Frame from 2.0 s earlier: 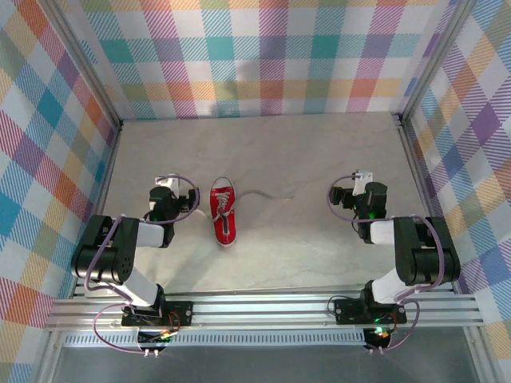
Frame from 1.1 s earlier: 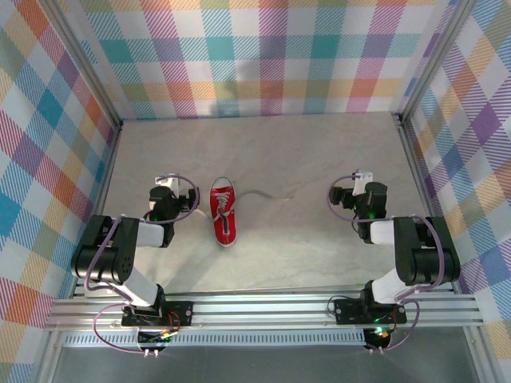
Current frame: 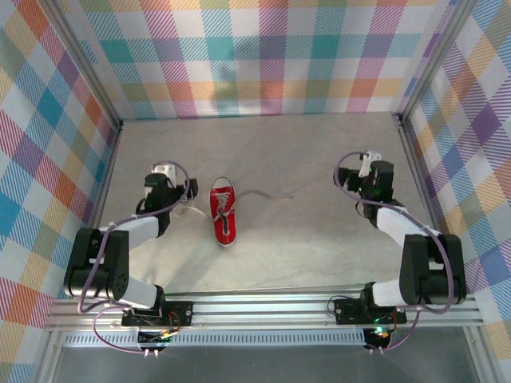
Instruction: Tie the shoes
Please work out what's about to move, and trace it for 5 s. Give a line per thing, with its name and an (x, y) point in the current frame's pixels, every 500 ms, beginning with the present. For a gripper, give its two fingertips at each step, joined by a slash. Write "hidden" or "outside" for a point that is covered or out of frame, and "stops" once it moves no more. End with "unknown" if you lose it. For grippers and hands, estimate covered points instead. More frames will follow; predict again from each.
white shoelace: (229, 203) (229, 203) (232, 203) (232, 203) (232, 203) (231, 201) (231, 199) (238, 198) (243, 198) stops
robot's left gripper: (167, 181)/(191, 180) (190, 197)/(205, 192) (228, 209)/(241, 205) (185, 209)/(197, 201) (182, 210)/(195, 203) (188, 205)/(188, 205) (197, 165)/(197, 165) (245, 169)/(245, 169) (241, 164)/(252, 165) (278, 195)/(284, 204) (284, 196)/(287, 202)
robot's right gripper: (340, 169)/(367, 171) (290, 195)/(309, 196) (271, 197)/(287, 198) (270, 192)/(289, 193) (276, 193)/(295, 194) (277, 193)/(296, 196) (280, 196)/(291, 197) (287, 198)/(287, 198) (287, 201)/(294, 202) (315, 209)/(324, 212) (319, 209)/(328, 213)

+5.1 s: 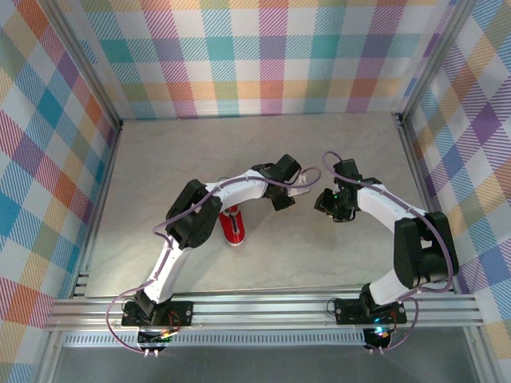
white shoelace: (244, 201) (240, 200) (239, 196) (233, 199) (230, 201) (226, 204) stops
robot's left gripper: (285, 199)/(286, 200) (282, 191)/(282, 191) (264, 161)/(264, 161) (215, 180)/(216, 180) (213, 199)/(213, 199) (209, 212)/(209, 212) (183, 212)/(194, 211) (178, 215)/(189, 214) (188, 226)/(197, 229) (192, 231)/(192, 231) (197, 220)/(197, 220)
robot's right gripper: (319, 208)/(328, 213) (314, 205)/(322, 209) (290, 195)/(299, 198) (255, 193)/(264, 194) (238, 196)/(242, 196) (234, 202)/(239, 202) (239, 206)/(244, 206) (233, 211)/(238, 209) (239, 214)/(244, 210) (232, 220)/(239, 210) (216, 225)/(218, 208)

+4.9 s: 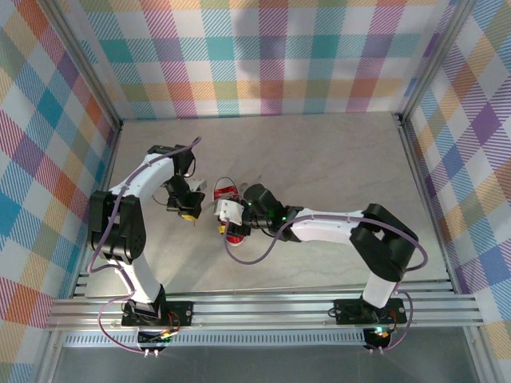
robot's left gripper: (195, 220)/(195, 220) (200, 219)/(200, 219) (202, 214)/(206, 213) (193, 180)/(199, 179) (210, 182)/(216, 181) (215, 171)/(216, 171) (209, 160)/(209, 160) (209, 175)/(209, 175) (208, 173)/(213, 171) (204, 168)/(212, 167) (210, 166)/(213, 167)
robot's right gripper: (220, 226)/(223, 209) (204, 218)/(204, 205) (204, 214)/(204, 214) (216, 192)/(216, 192) (217, 183)/(217, 183) (215, 184)/(215, 184) (215, 185)/(223, 179) (207, 189)/(213, 179) (207, 185)/(207, 185) (211, 178)/(211, 178) (208, 186)/(208, 186)

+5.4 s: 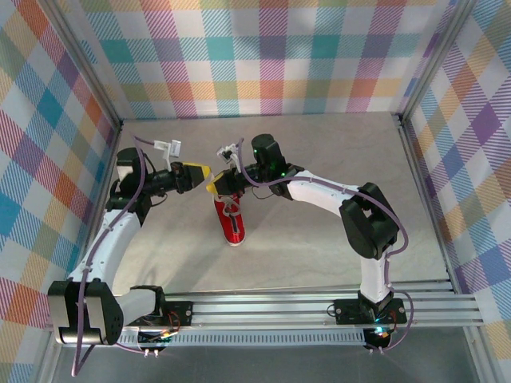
robot's left gripper: (204, 167)/(209, 169) (208, 171)/(211, 173) (212, 172)/(212, 172) (210, 173)/(210, 173) (207, 171)/(210, 173) (210, 170)/(213, 172) (214, 172)/(214, 172) stops

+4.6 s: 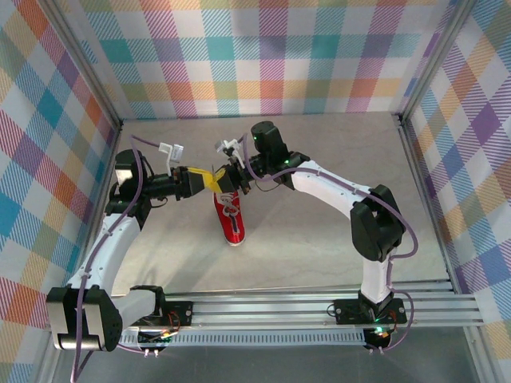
robot's left gripper: (212, 175)/(213, 178) (213, 174)/(215, 176) (214, 173)/(214, 173) (207, 187)/(207, 187) (216, 219)/(216, 219) (217, 226)/(217, 226) (220, 224)/(220, 224) (220, 223)/(221, 223) (223, 220)/(223, 220) (225, 215)/(225, 216) (228, 214)/(228, 214)
robot's right gripper: (209, 188)/(209, 188) (209, 188)/(209, 188) (207, 187)/(207, 187) (226, 190)/(228, 184) (239, 195)/(243, 193) (233, 208)/(238, 206) (233, 208)/(237, 208) (233, 207)/(234, 207) (232, 205)/(234, 205) (233, 200)/(236, 200) (233, 199)/(233, 199)

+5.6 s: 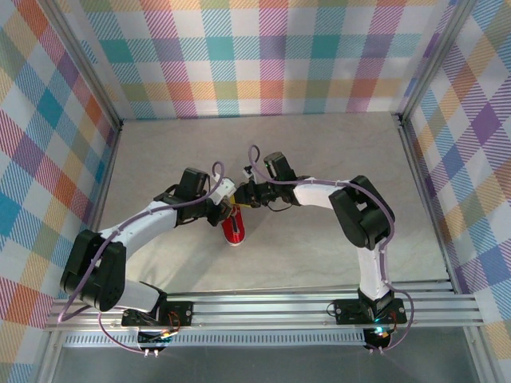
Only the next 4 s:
red canvas sneaker: (229, 211) (229, 211) (229, 211) (229, 211) (229, 211) (229, 211) (235, 209) (243, 207) (251, 204)
white shoelace: (229, 204) (229, 204) (230, 202) (231, 199) (230, 199) (229, 200) (232, 199) (236, 198) (240, 197)
robot's left gripper: (231, 210)/(231, 210) (230, 210)/(230, 211) (221, 198)/(229, 204) (210, 190)/(221, 196) (233, 196)/(233, 196) (213, 187)/(214, 187) (211, 190)/(211, 190) (206, 190)/(206, 190) (167, 198)/(167, 198)
robot's right gripper: (230, 202)/(233, 203) (231, 201)/(231, 201) (238, 187)/(238, 187) (235, 176)/(235, 176) (232, 172)/(234, 171) (243, 179)/(254, 183) (237, 193)/(248, 199) (237, 199)/(237, 199) (259, 182)/(259, 182)

